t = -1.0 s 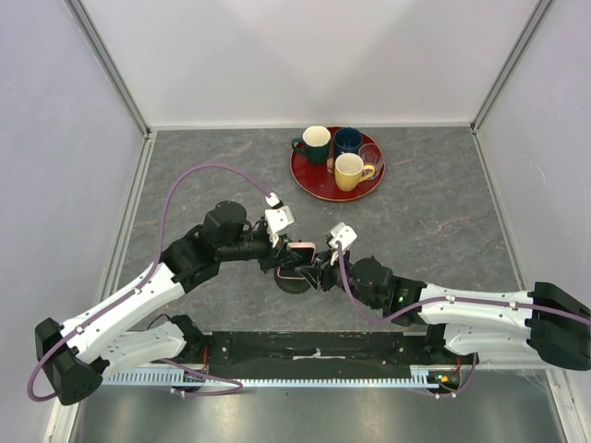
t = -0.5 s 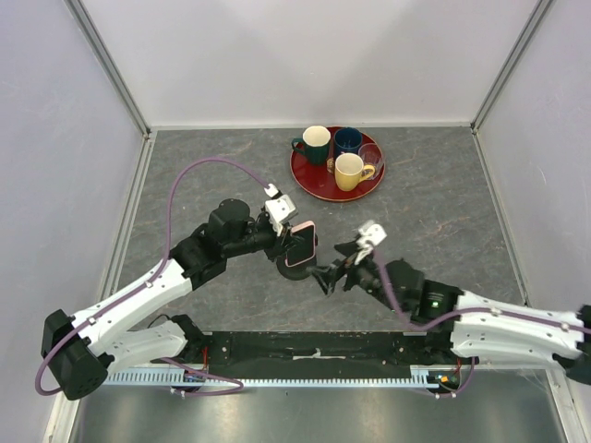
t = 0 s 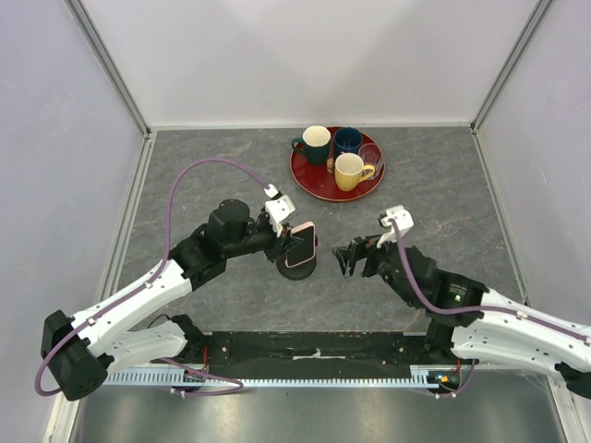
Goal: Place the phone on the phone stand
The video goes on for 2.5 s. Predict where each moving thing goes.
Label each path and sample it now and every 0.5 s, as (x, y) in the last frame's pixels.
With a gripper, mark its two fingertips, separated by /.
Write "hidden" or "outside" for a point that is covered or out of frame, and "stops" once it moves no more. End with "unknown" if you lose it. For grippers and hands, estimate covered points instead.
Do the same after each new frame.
phone in pink case: (300, 245) (300, 263) (305, 283) (306, 278) (303, 285) (302, 286)
black round phone stand: (297, 260) (298, 275) (306, 300) stops
robot's left gripper: (301, 235)/(302, 237) (303, 255)/(303, 257) (308, 274)/(308, 277) (310, 268)/(310, 271) (312, 254)/(315, 276) (292, 220)/(301, 244)
robot's right gripper: (335, 248)/(365, 237) (341, 244)/(370, 235) (343, 244)/(372, 235) (343, 244)/(372, 235) (344, 246)/(373, 237) (374, 233)/(406, 231)

